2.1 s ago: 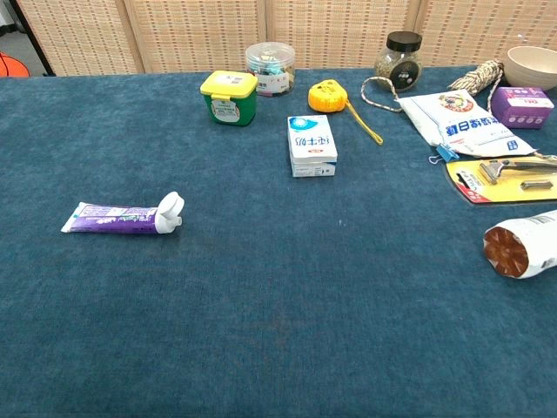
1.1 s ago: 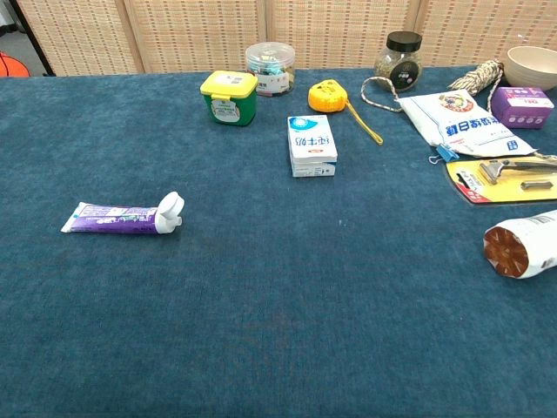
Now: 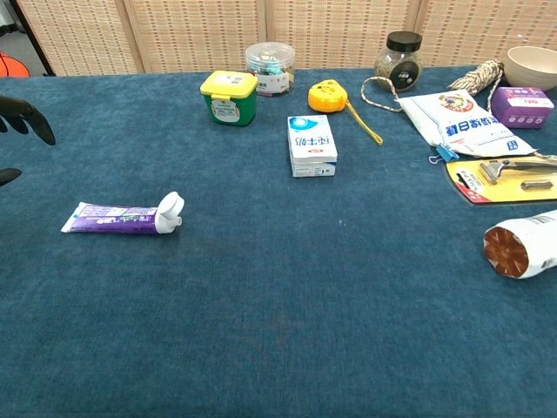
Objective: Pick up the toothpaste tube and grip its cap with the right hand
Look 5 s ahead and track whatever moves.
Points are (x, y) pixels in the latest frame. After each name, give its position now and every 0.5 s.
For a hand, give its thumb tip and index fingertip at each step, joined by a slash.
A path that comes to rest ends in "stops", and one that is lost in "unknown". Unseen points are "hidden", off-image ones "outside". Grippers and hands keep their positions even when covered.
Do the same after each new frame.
purple toothpaste tube with white cap: (127, 218) (127, 218) (127, 218) (128, 217) (128, 216) (127, 219) (126, 223) (122, 215) (118, 180) (115, 146) (142, 136)
left hand: (19, 172)/(53, 143) (80, 206)/(110, 171) (120, 219)/(145, 187) (133, 230)/(155, 199) (138, 229)/(157, 204) (138, 229)/(155, 208) (139, 231)/(154, 211) (140, 220)/(154, 202) (137, 187)/(154, 169) (135, 154)/(159, 134) (162, 143)/(190, 124)

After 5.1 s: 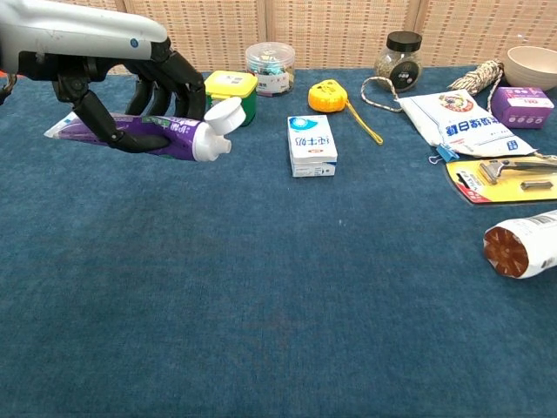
purple toothpaste tube with white cap: (148, 134) (186, 122) (221, 118) (257, 118) (276, 110) (280, 112) (283, 113) (281, 110) (278, 102) (267, 99) (248, 94)
left hand: (168, 141)/(197, 122) (204, 129)/(233, 111) (238, 127)/(266, 111) (272, 131)/(299, 116) (291, 124)/(317, 109) (294, 126)/(320, 112) (298, 126)/(324, 112) (298, 122)/(323, 107) (300, 111)/(325, 96) (289, 108)/(312, 91) (270, 99)/(291, 82)
right hand: outside (555, 196)/(511, 55) (513, 207)/(443, 67) (492, 215)/(423, 75) (468, 225)/(396, 88) (451, 228)/(380, 93) (440, 236)/(370, 107) (440, 244)/(371, 119) (431, 251)/(365, 135) (442, 232)/(384, 95) (446, 197)/(407, 61)

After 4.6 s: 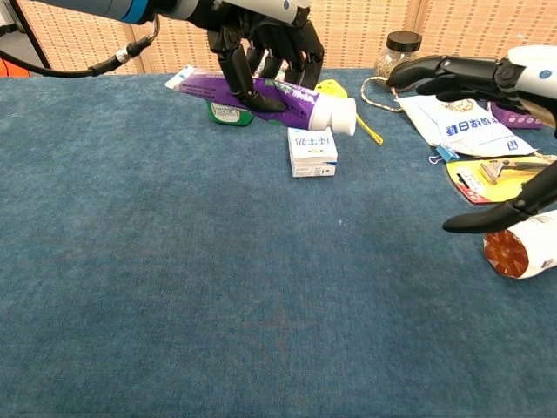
purple toothpaste tube with white cap: (264, 99) (245, 92) (254, 88) (265, 85) (287, 87) (314, 90) (339, 97) (352, 99) (358, 98) (346, 95) (345, 93)
left hand: (285, 107)/(308, 91) (266, 98)/(287, 80) (275, 93)/(295, 75) (287, 90)/(306, 71) (312, 92)/(328, 71) (339, 94)/(353, 72) (363, 102)/(375, 79) (376, 105)/(386, 81) (382, 105)/(390, 81) (370, 99)/(379, 77) (370, 97)/(378, 75)
right hand: (446, 226)/(389, 83) (446, 190)/(412, 56) (508, 118)/(435, 37) (555, 49)/(455, 20) (555, 0)/(457, 6) (549, 0)/(440, 13) (534, 0)/(432, 15) (515, 0)/(424, 12) (490, 0)/(412, 10) (452, 0)/(390, 17) (448, 0)/(389, 12)

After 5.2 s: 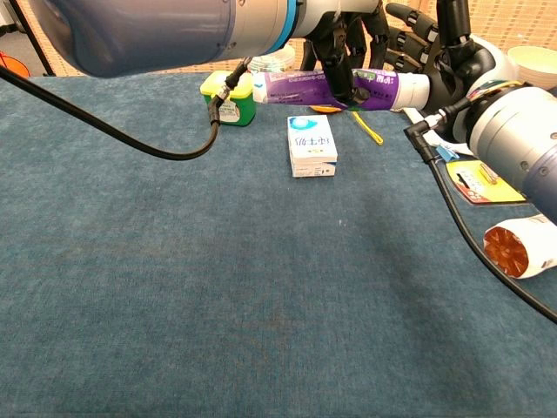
purple toothpaste tube with white cap: (343, 90) (343, 85) (343, 87) (340, 90) (335, 93) (331, 95) (333, 94) (317, 84) (262, 91) (209, 140) (185, 213)
left hand: (368, 94)/(376, 71) (368, 90)/(376, 66) (369, 92)/(377, 69) (368, 96)/(377, 72) (364, 98)/(374, 74) (362, 99)/(372, 75) (365, 98)/(375, 74) (350, 89)/(360, 65) (295, 98)/(307, 75) (241, 129)/(262, 103) (216, 154)/(255, 116)
right hand: (447, 0)/(387, 8) (453, 0)/(391, 12) (451, 0)/(389, 10) (448, 0)/(385, 11) (444, 0)/(383, 7) (438, 0)/(381, 9) (435, 0)/(382, 16) (450, 0)/(394, 18) (483, 0)/(422, 16) (509, 0)/(446, 13) (533, 0)/(468, 11)

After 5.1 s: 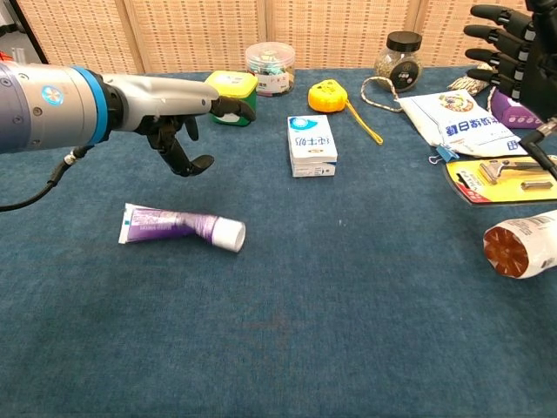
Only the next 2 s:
left hand: (211, 159)/(253, 118) (146, 104)/(186, 53) (5, 71)/(47, 6) outside outside
right hand: (538, 0)/(473, 10) (555, 0)/(498, 12) (526, 111)/(547, 10) outside outside

